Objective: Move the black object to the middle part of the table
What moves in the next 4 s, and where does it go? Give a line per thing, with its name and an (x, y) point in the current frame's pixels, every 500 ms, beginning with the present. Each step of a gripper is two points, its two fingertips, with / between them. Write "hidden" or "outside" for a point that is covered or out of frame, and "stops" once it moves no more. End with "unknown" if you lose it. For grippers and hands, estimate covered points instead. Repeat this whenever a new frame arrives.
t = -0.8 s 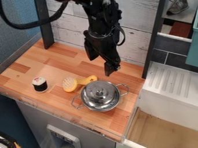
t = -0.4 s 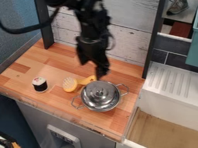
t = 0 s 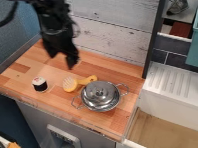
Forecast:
black and white toy sushi roll: (40, 85) (40, 85) (40, 85) (40, 85) (42, 86) (47, 71) (51, 56) (57, 56) (61, 62)
black robot gripper: (52, 57)/(70, 69) (31, 64)/(49, 74) (26, 78)/(44, 87) (31, 82)/(48, 89) (36, 85)/(46, 89) (41, 71)/(51, 74) (45, 56)/(56, 60) (51, 56)/(61, 59) (54, 60)/(66, 66)

